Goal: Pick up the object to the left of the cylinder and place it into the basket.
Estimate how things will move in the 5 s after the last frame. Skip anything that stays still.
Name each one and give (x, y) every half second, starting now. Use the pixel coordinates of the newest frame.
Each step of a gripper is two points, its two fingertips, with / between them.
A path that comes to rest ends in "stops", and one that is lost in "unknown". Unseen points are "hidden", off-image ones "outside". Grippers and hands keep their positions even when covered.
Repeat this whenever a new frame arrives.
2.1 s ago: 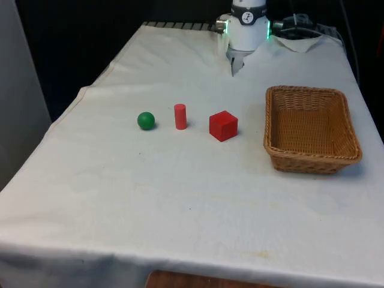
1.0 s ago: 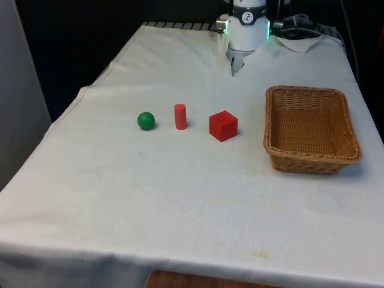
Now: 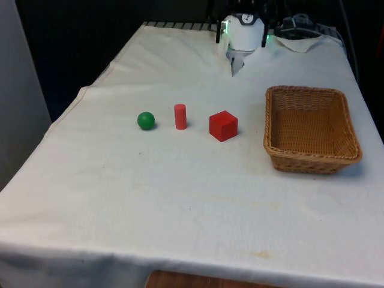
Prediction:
black two-finger gripper: (217, 43)/(263, 47) (215, 52)/(260, 57) (213, 63)/(257, 69) (210, 75)/(253, 82) (208, 88)/(250, 95) (206, 98)/(246, 107) (205, 102)/(244, 112) (204, 105)/(242, 117) (204, 108)/(240, 122) (204, 112)/(239, 127) (205, 115)/(237, 130)

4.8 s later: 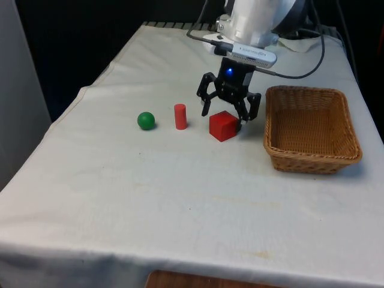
red cube: (223, 126) (223, 124) (222, 122) (221, 119) (224, 107) (227, 94) (238, 85) (262, 80) (281, 90) (293, 101) (298, 113)
black two-finger gripper: (204, 115)/(238, 131) (205, 115)/(235, 129) (207, 115)/(232, 127) (208, 115)/(230, 125) (210, 102)/(232, 112) (212, 89)/(235, 98) (221, 82)/(246, 89) (245, 77)/(271, 83) (266, 87)/(292, 94) (278, 97)/(305, 104) (284, 106)/(311, 113)

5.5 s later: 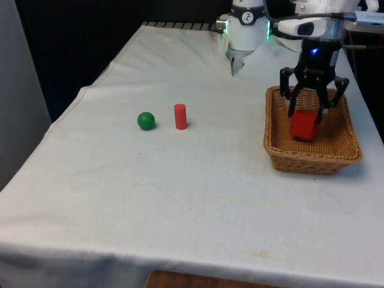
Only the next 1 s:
black two-finger gripper: (290, 116)/(318, 123) (285, 111)/(326, 121) (285, 101)/(328, 111)

